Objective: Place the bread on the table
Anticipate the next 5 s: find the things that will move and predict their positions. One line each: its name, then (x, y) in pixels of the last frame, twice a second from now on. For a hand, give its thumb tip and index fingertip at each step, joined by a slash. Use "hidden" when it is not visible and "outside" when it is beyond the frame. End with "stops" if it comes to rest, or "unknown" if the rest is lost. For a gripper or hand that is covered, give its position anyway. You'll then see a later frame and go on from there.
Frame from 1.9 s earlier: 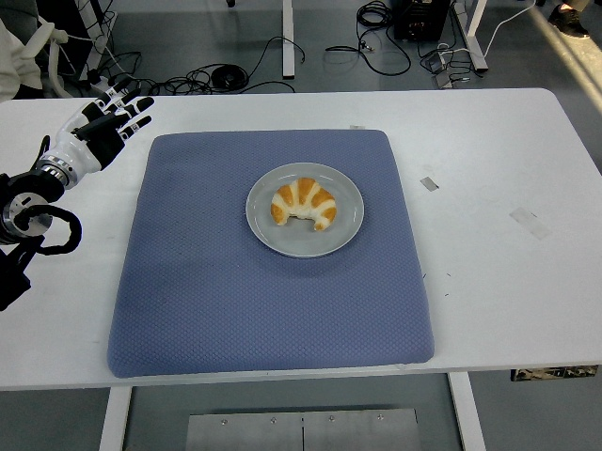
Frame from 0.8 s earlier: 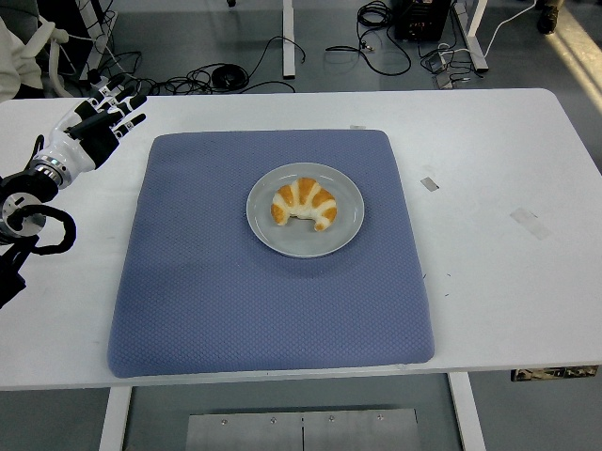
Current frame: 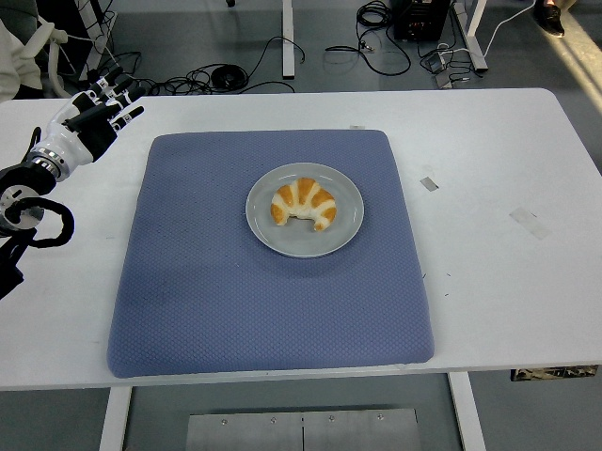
black and white robot hand: (144, 90)/(121, 69) (148, 96)/(125, 73) (146, 93)/(123, 70) (161, 103)/(139, 74) (200, 114)/(186, 71) (227, 126)/(220, 75) (265, 162)/(266, 106) (272, 176)/(277, 117) (267, 176)/(275, 118) (270, 197)/(291, 134) (295, 216)/(320, 153)

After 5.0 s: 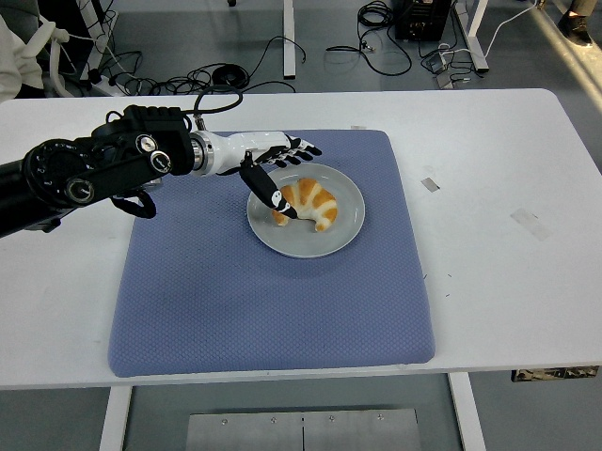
striped croissant bread: (304, 202) (304, 202) (303, 212) (303, 216) (288, 202) (232, 176) (190, 180) (178, 185) stops
black and white robot hand: (295, 216)/(321, 153) (285, 222)/(310, 161) (296, 222)/(315, 181) (302, 219)/(318, 193) (289, 203)/(303, 182) (233, 177)/(245, 155) (191, 181)/(202, 159) (179, 186)/(189, 164) (176, 197)/(186, 150) (170, 172)/(168, 110) (172, 146)/(155, 88)

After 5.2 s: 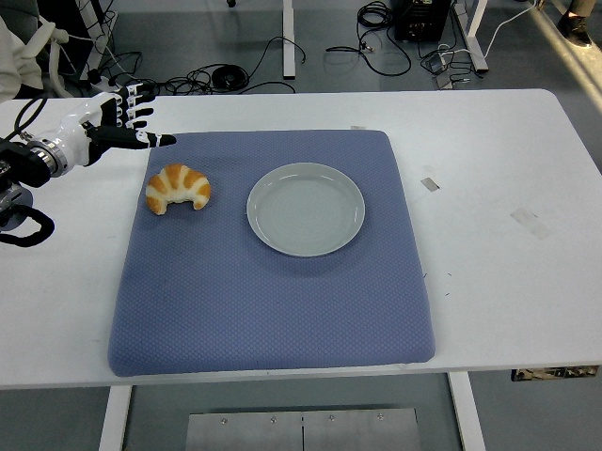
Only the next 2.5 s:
black and white robot hand: (175, 140)/(153, 86) (160, 99)/(135, 62) (157, 96)/(135, 80) (142, 91)/(123, 83) (122, 94)/(101, 88) (122, 94)/(101, 88)

